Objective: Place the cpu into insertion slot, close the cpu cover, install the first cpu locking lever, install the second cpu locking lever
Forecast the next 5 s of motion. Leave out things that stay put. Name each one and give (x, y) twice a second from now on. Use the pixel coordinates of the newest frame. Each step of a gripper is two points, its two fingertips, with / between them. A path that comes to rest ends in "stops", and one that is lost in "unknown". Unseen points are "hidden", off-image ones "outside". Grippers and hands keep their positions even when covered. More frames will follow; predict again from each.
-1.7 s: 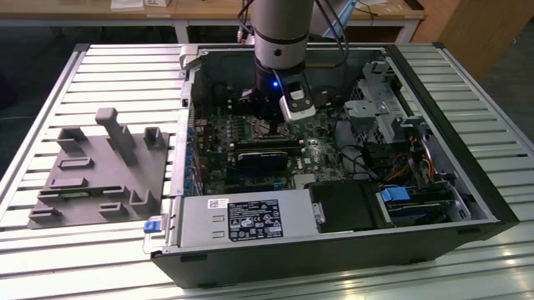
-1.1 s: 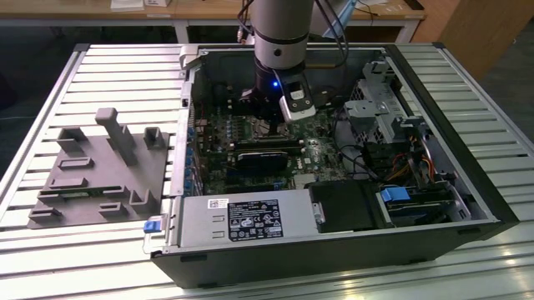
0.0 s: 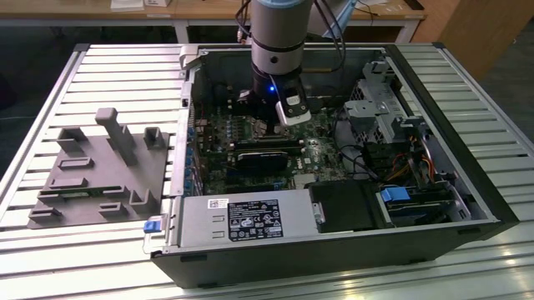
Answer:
gripper: (272, 130)/(272, 130) (269, 131)/(269, 131) (268, 133)/(268, 133) (268, 135)/(268, 135) (266, 136)/(266, 136) (265, 138)/(265, 138) (264, 139)/(264, 139) stops

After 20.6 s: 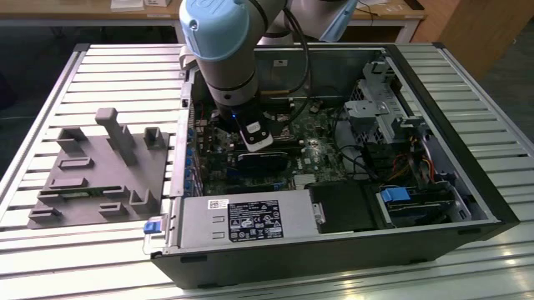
gripper: (251, 138)/(251, 138) (251, 138)/(251, 138) (251, 139)/(251, 139) (251, 140)/(251, 140) (251, 140)/(251, 140) (251, 139)/(251, 139) (251, 137)/(251, 137) (253, 137)/(253, 137) (260, 136)/(260, 136) (265, 136)/(265, 136) (267, 135)/(267, 135)

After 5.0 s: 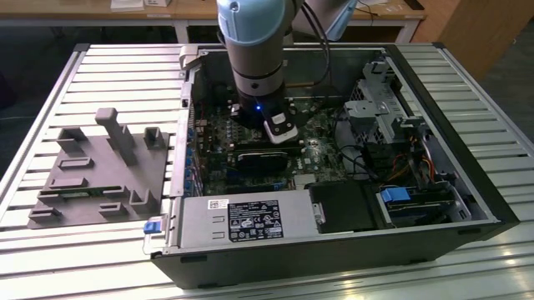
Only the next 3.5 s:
gripper: (267, 135)/(267, 135) (268, 132)/(268, 132) (269, 130)/(269, 130) (269, 128)/(269, 128) (270, 126)/(269, 126) (271, 126)/(271, 126) (272, 124)/(272, 124) (272, 121)/(272, 121)

